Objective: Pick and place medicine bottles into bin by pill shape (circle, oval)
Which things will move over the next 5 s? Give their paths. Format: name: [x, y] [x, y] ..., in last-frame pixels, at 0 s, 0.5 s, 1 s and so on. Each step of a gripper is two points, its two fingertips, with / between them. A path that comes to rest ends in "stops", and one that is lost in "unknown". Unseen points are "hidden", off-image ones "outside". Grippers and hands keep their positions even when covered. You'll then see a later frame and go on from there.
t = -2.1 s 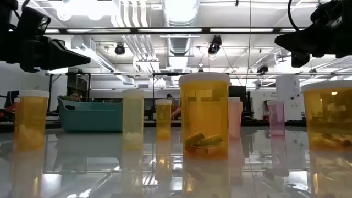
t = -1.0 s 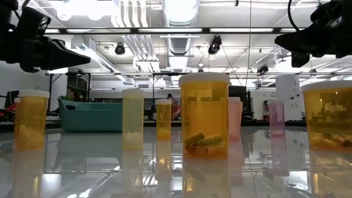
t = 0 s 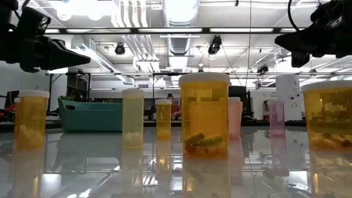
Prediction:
robot's left gripper: [88, 66]/[87, 67] [88, 66]/[87, 67] [88, 66]/[87, 67] [88, 66]/[87, 67] [88, 66]/[87, 67] [89, 62]/[89, 63] [89, 59]/[89, 60] [78, 1]/outside [82, 12]/[82, 11] outside outside
robot's right gripper: [275, 51]/[274, 52] [275, 51]/[274, 52] [275, 51]/[274, 52] [275, 51]/[274, 52] [274, 48]/[274, 49] [273, 40]/[273, 42] [273, 40]/[273, 42] [273, 26]/[272, 27] [259, 7]/[259, 9] [220, 3]/[220, 4] [167, 9]/[167, 10]

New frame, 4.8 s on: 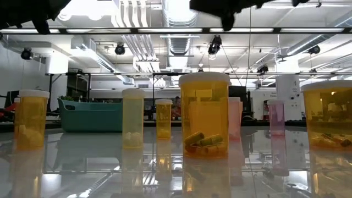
robot's right gripper: [187, 5]/[188, 6] [150, 25]/[150, 26] [152, 37]/[152, 38] [154, 46]/[154, 47] [153, 57]/[160, 64] [162, 68]/[169, 74] [167, 70]/[172, 77] [160, 86]/[166, 90] [156, 90]/[163, 95] [149, 104]/[157, 107] [153, 108]/[160, 109]

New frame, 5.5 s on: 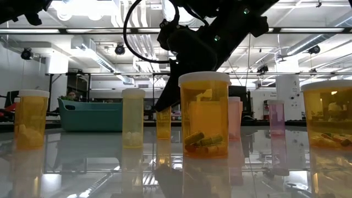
slim amber pill bottle: [163, 119] [169, 82] [184, 84] hidden hidden hidden hidden hidden hidden hidden hidden
robot's right gripper: [155, 109]/[158, 109] [159, 71]/[162, 74] [178, 73]/[182, 75] [191, 92]/[195, 93] [193, 101]/[197, 102] [189, 107]/[193, 107] [189, 109]/[193, 110] [188, 111]/[195, 111] [188, 84]/[195, 86] [207, 44]/[209, 50] [222, 14]/[220, 20]

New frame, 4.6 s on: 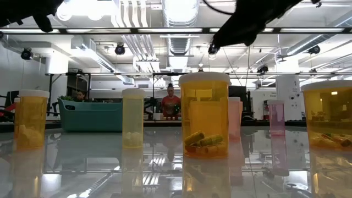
robot's left gripper: outside outside outside outside outside [39, 43]/[42, 42] [34, 72]/[38, 71] [21, 84]/[41, 85] [22, 95]/[44, 95] [20, 104]/[43, 104] [23, 104]/[41, 105]
robot's right gripper: [213, 38]/[213, 44] [224, 7]/[221, 13] outside outside outside outside outside outside stops

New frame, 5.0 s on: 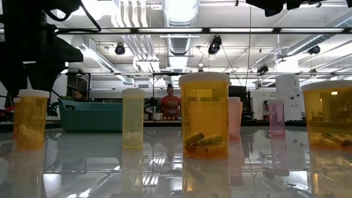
wide amber pill bottle: [24, 119] [29, 107] [77, 79] [99, 79] [100, 92] [99, 102] [99, 111] [95, 113] [92, 116] stops
robot's left gripper: [23, 104]/[41, 105] [29, 92]/[46, 91] [75, 60]/[88, 55] [96, 73]/[106, 72] [91, 89]/[100, 89] [97, 101]/[106, 102] [94, 101]/[103, 103] [89, 104]/[98, 107] [88, 103]/[99, 107] [89, 98]/[100, 101] [114, 75]/[123, 74]

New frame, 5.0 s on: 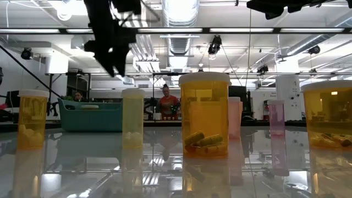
robot's left gripper: [114, 75]/[123, 74] [151, 19]/[150, 10] outside outside outside outside outside outside outside outside outside
robot's right gripper: outside/[247, 3] [251, 6]/[244, 14] [231, 17]/[226, 28] [204, 7]/[202, 20] [182, 10]/[183, 22] [155, 26]/[159, 35] [155, 30]/[159, 40] [148, 12]/[155, 29] [154, 45]/[163, 57] [158, 57]/[167, 69] [137, 62]/[150, 75]

